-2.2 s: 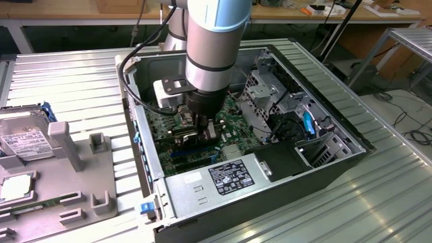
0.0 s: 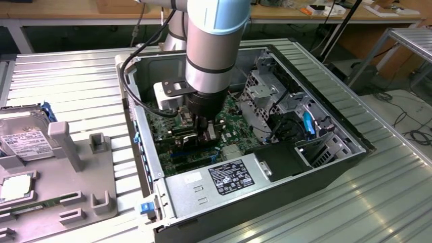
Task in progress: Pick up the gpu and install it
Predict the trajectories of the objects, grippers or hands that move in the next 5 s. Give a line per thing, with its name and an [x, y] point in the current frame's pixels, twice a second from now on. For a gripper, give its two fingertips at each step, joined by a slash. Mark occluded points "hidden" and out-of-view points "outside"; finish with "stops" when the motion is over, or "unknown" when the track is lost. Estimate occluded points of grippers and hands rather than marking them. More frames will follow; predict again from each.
gripper: [198, 137]/[200, 143] [197, 137]/[200, 143] [197, 137]/[199, 143] [196, 137]/[198, 143] [195, 138]/[197, 144] [195, 138]/[197, 143] [194, 135]/[198, 146] [194, 127]/[199, 142] [192, 120]/[194, 125] [192, 120]/[192, 120] [192, 120]/[192, 120]

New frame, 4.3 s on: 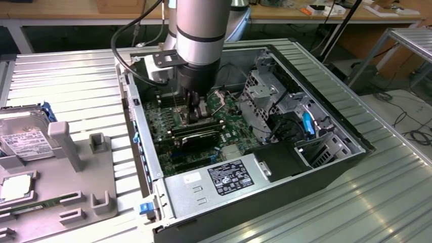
gripper: [192, 120]/[192, 121] [192, 120]/[192, 120] [192, 120]/[192, 120] [192, 120]/[192, 120] [193, 123]/[193, 124] [195, 131]/[195, 131] [195, 133]/[195, 133] [195, 130]/[195, 130] [196, 130]/[196, 131] [196, 134]/[196, 135] [196, 135]/[196, 135]

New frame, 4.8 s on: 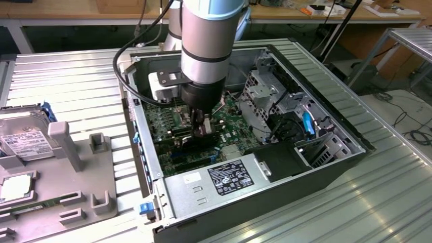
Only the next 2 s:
gripper: [196, 135]/[196, 135] [196, 131]/[196, 131] [198, 124]/[198, 124] stops

